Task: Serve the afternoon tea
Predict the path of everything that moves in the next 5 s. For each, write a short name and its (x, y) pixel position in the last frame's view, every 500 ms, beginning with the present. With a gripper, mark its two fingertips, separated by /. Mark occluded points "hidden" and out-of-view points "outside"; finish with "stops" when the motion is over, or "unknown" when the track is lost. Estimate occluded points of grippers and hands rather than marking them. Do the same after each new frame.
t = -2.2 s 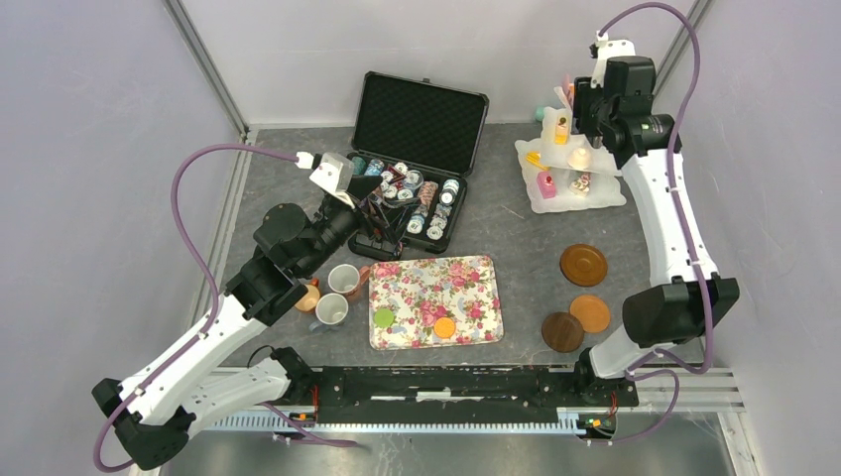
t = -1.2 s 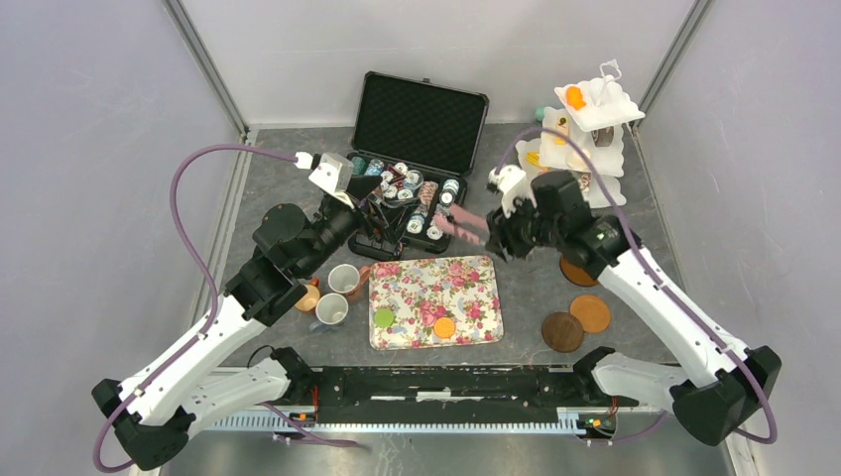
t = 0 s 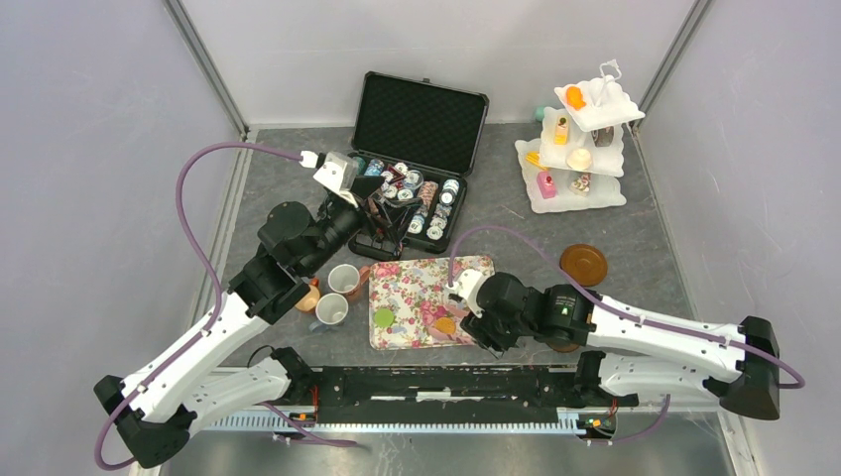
pink tongs: (470, 331) (476, 325) (485, 273) (558, 165) (615, 128) (633, 127) (627, 126) (628, 122) (612, 129) (559, 170) (456, 269)
orange macaron: (444, 327) (446, 313) (461, 251) (553, 131) (617, 95) (635, 95) (627, 94) (617, 96) stops
robot's left gripper: (385, 178)/(420, 198) (385, 178)/(420, 198) (385, 178)/(420, 198) (385, 178)/(420, 198) (385, 178)/(420, 199) (385, 178)/(420, 199) (384, 178)/(419, 199) (383, 178)/(419, 199) (383, 178)/(418, 199) (381, 177)/(417, 198) (366, 172)/(404, 188)
robot's right gripper: (480, 344)/(491, 324) (484, 340)/(491, 327) (489, 287)/(499, 277) (558, 165)/(576, 162) (625, 143)/(641, 146) (631, 135)/(646, 139) (624, 130)/(638, 133) (621, 126)/(643, 131) (638, 133)/(661, 137) (548, 180)/(566, 173) (457, 285)/(468, 270)

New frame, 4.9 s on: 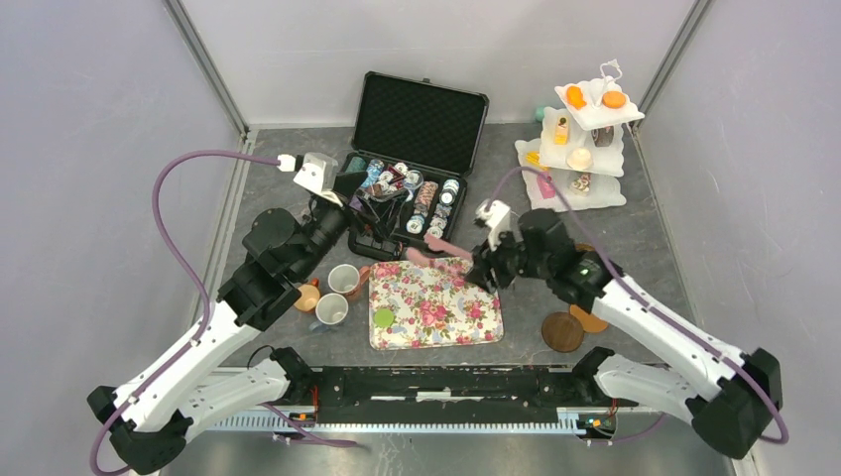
pink tongs: (460, 264) (434, 299) (423, 316) (423, 320) (427, 304) (472, 240) (554, 161) (602, 128) (604, 134) stops
green macaron: (384, 317) (384, 317) (384, 315) (385, 311) (395, 291) (447, 215) (542, 131) (596, 95) (599, 103) (596, 111) (593, 114)
robot's right gripper: (465, 276)/(476, 261) (435, 316)/(445, 296) (432, 334)/(440, 312) (430, 331)/(436, 315) (431, 320)/(436, 306) (482, 253)/(493, 243) (570, 139)/(587, 136) (602, 142)/(618, 142) stops

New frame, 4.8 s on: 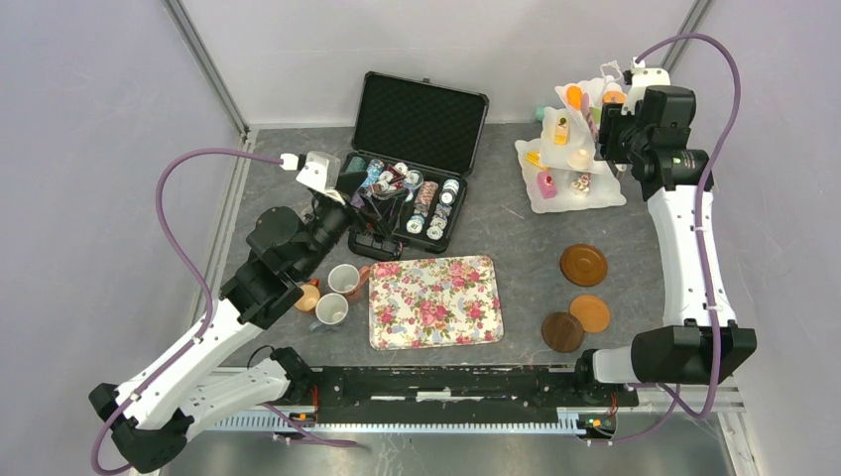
pink tongs: (601, 137) (575, 156) (510, 209) (476, 277) (467, 306) stops
brown wooden saucer: (583, 264) (583, 264) (583, 264) (583, 264) (583, 264) hidden hidden (583, 264) (586, 263) (605, 251) (612, 245)
robot's right gripper: (600, 143)/(624, 142) (596, 152)/(619, 149) (516, 218)/(529, 206) (472, 291)/(479, 275) (478, 323)/(485, 308) (476, 333)/(489, 309) (507, 259)/(539, 245) (571, 260)/(589, 266) (584, 262)/(590, 265) (608, 244)/(614, 248) (607, 233)/(621, 242)

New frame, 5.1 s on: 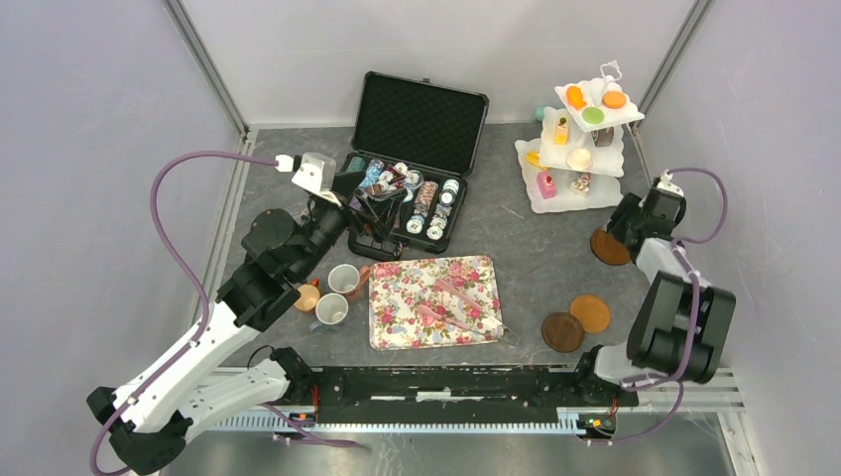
pink mug: (347, 281) (347, 281) (347, 281) (347, 281) (347, 281) (346, 280) (359, 267) (382, 251) (482, 227) hidden hidden
robot's left gripper: (365, 172)/(404, 188) (359, 171)/(398, 187) (343, 168)/(383, 180) (334, 166)/(375, 176) stops
robot's right gripper: (606, 223)/(626, 234) (505, 202)/(535, 189) (405, 265)/(408, 228) (368, 276)/(358, 243) (367, 291)/(356, 268) (362, 282)/(359, 274) (363, 278)/(362, 275) (387, 261)/(387, 258) (506, 235)/(509, 234) (601, 247)/(604, 247) (614, 247)/(617, 248)

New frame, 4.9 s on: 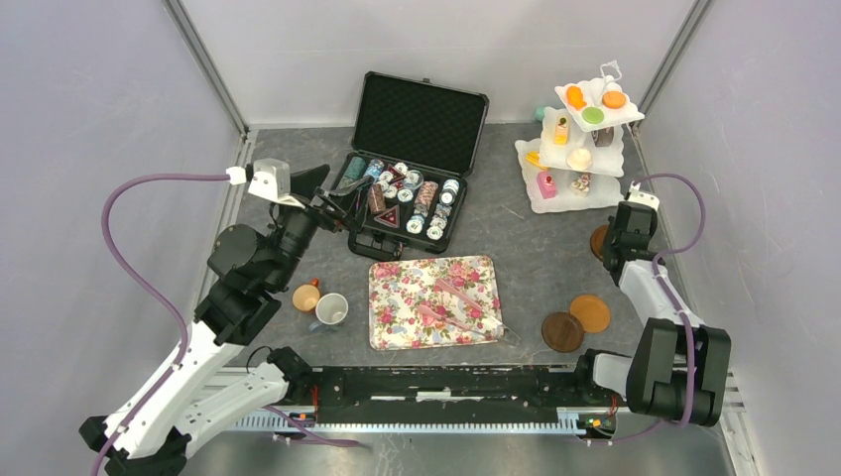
light orange wooden coaster: (590, 313) (590, 313) (590, 313) (590, 313) (590, 313) (590, 313) (590, 313) (579, 294) (569, 265) (566, 254) (567, 254)
robot's right gripper: (615, 248)/(618, 249) (612, 246)/(615, 247) (613, 247)/(616, 248) (610, 246)/(625, 250) (607, 249)/(639, 260) (551, 266)/(579, 270) (561, 290)/(587, 303) (549, 266)/(572, 277) (544, 240)/(566, 249) (547, 230)/(572, 237) (503, 206)/(537, 201)

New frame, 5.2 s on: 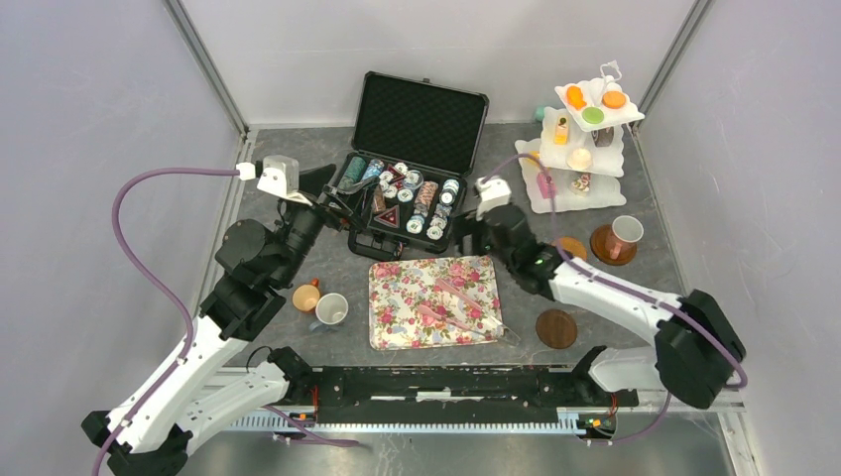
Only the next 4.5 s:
blue-grey mug: (331, 310) (331, 310) (331, 310) (334, 309) (342, 305) (438, 251) (544, 232) (569, 239) stops
robot's left gripper: (335, 165)/(376, 175) (326, 164)/(367, 173) (320, 164)/(361, 172) (320, 164)/(361, 172) (315, 164)/(357, 170) (316, 164)/(358, 169) (325, 165)/(367, 170) (332, 166)/(373, 172) stops
robot's right gripper: (450, 234)/(482, 224) (350, 283)/(382, 274) (341, 298)/(355, 293) (346, 297)/(346, 296) (351, 287)/(352, 286) (456, 232)/(457, 231) (587, 224)/(588, 224) (590, 236)/(591, 237) (589, 238)/(590, 239) (581, 233)/(609, 239)

